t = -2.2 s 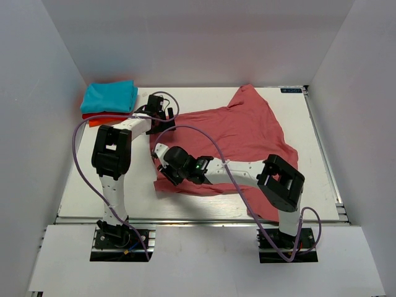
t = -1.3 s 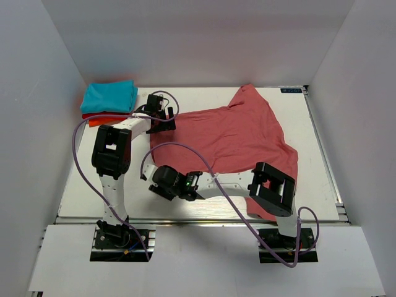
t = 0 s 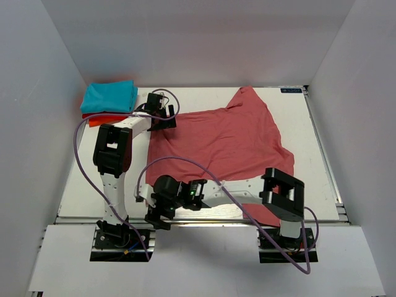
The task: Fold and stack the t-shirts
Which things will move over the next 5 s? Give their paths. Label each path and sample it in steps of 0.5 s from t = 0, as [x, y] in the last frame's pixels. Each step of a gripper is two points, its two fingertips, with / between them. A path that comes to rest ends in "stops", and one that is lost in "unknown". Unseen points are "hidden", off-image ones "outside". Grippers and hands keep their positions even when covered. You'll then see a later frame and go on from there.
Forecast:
salmon-red t-shirt: [226, 153] [222, 153] [220, 149] [220, 141] [221, 137] [221, 137] [221, 137] [221, 137] [221, 137] [221, 138] [221, 143]
robot's left gripper: [158, 129]/[175, 127] [159, 120]/[175, 117] [157, 115]/[172, 110] [154, 110]/[168, 102] [159, 110]/[173, 104] [131, 159]/[149, 150] [141, 176]/[152, 170] [141, 168]/[151, 164] [149, 163]/[149, 163] [152, 170]/[152, 170] [149, 177]/[149, 177]
robot's right gripper: [154, 227]/[157, 207] [196, 170]/[212, 162] [244, 158]/[261, 162] [253, 138]/[269, 144] [254, 134]/[271, 138] [264, 162]/[280, 171] [264, 173]/[281, 182] [264, 175]/[282, 184] [261, 183]/[277, 192] [260, 194]/[264, 197] [276, 185]/[276, 185]

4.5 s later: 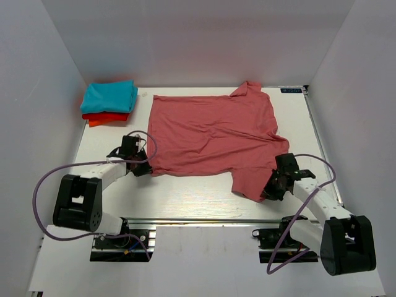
salmon-red t-shirt: [221, 138] [221, 144] [222, 150] [222, 141] [221, 136] [220, 134] [220, 134] [220, 134] [220, 134] [219, 134] [217, 135]
robot's left gripper: [152, 171]/[152, 171] [148, 178]/[148, 178] [146, 186]/[146, 186] [149, 163]/[149, 163] [149, 145]/[149, 145] [139, 146]/[155, 138] [138, 141]/[155, 133] [156, 150]/[172, 143] [158, 155]/[173, 149] [156, 155]/[172, 149] [152, 157]/[168, 152]
robot's right gripper: [261, 195]/[263, 196] [277, 185]/[277, 185] [288, 193]/[288, 193] [282, 166]/[282, 166] [278, 141]/[278, 141] [261, 122]/[271, 125] [256, 130]/[273, 135] [247, 142]/[262, 148] [243, 141]/[257, 147] [235, 116]/[246, 122] [245, 121]/[260, 126]

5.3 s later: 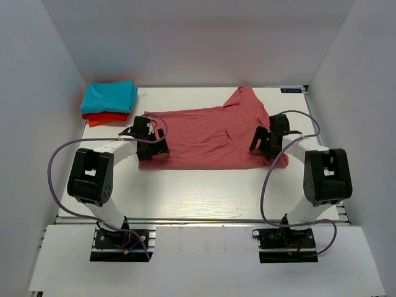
salmon-red t-shirt: [216, 135] [217, 143] [218, 160] [218, 160] [218, 160] [215, 160] [213, 162] [211, 165] [211, 169] [211, 171] [212, 173]
robot's left gripper: [151, 158]/[168, 152] [149, 163]/[166, 157] [140, 168]/[158, 161] [138, 136]/[156, 130] [140, 136]/[155, 132] [150, 132]/[152, 131] [151, 132]/[151, 132] [147, 138]/[147, 138] [144, 136]/[144, 136] [140, 148]/[140, 148] [124, 163]/[141, 152]
robot's right gripper: [251, 150]/[267, 156] [256, 153]/[271, 161] [262, 165]/[278, 175] [257, 112]/[274, 118] [244, 103]/[260, 107] [239, 107]/[250, 108] [248, 112]/[248, 112] [262, 123]/[262, 123] [266, 154]/[266, 154] [263, 164]/[263, 164] [247, 184]/[264, 189]

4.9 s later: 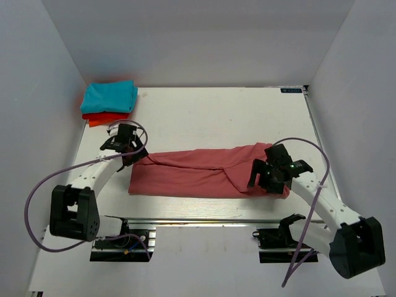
robot's left gripper: [124, 165]/[142, 156] [143, 149]/[159, 142] [153, 157]/[166, 153] [131, 183]/[144, 178] [137, 159]/[154, 150] [139, 163]/[150, 158] [142, 158]/[142, 158] [138, 153]/[138, 153] [125, 174]/[136, 168] [144, 164]/[161, 156] [147, 186]/[166, 180]
robot's right gripper: [248, 186]/[266, 191] [238, 164]/[254, 167] [238, 172]/[254, 176] [251, 182]/[268, 187] [249, 177]/[265, 181] [249, 178]/[266, 182] [249, 179]/[266, 183] [250, 183]/[267, 187] [250, 183]/[268, 187] [247, 163]/[265, 167] [245, 163]/[262, 167]

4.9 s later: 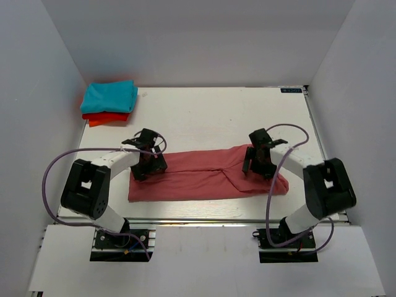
salmon-red t-shirt: [210, 174] [201, 164] [201, 164] [203, 166] [203, 163] [203, 155] [205, 143] [205, 143] [205, 143] [205, 143] [203, 146]
robot's left gripper: [146, 179]/[163, 172] [161, 201]/[181, 198] [191, 202]/[211, 206] [183, 185]/[204, 187] [153, 176]/[174, 171] [155, 168]/[176, 164] [160, 180]/[180, 178] [150, 189]/[170, 184] [150, 193]/[170, 188] [151, 194]/[170, 190] [153, 195]/[173, 191]
robot's right gripper: [247, 173]/[264, 178] [226, 127]/[241, 130] [200, 115]/[212, 117] [207, 113]/[222, 113] [202, 153]/[218, 150] [201, 129]/[217, 128] [201, 128]/[217, 126] [201, 171]/[215, 167] [202, 193]/[212, 188] [202, 189]/[202, 189] [193, 202]/[202, 193]

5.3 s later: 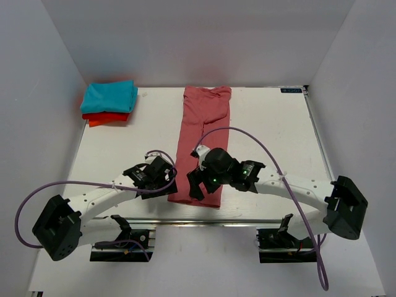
salmon-red t-shirt: [202, 147] [202, 147] [202, 148] [202, 147] [204, 133] [204, 127] stops
robot's left gripper: [155, 195]/[174, 191] [160, 196]/[179, 194] [177, 198]/[180, 197] [179, 195]/[179, 195] [189, 159]/[189, 159] [188, 134]/[188, 134] [188, 126]/[188, 126] [184, 125]/[189, 123] [171, 118]/[187, 112] [168, 153]/[185, 150] [174, 155]/[183, 154]
robot's right gripper: [190, 194]/[204, 183] [212, 201]/[227, 197] [217, 206]/[218, 206] [218, 202]/[218, 202] [218, 169]/[218, 169] [220, 142]/[220, 142] [221, 134]/[221, 134] [218, 130]/[224, 129] [214, 118]/[230, 118] [220, 156]/[235, 156] [216, 159]/[227, 160]

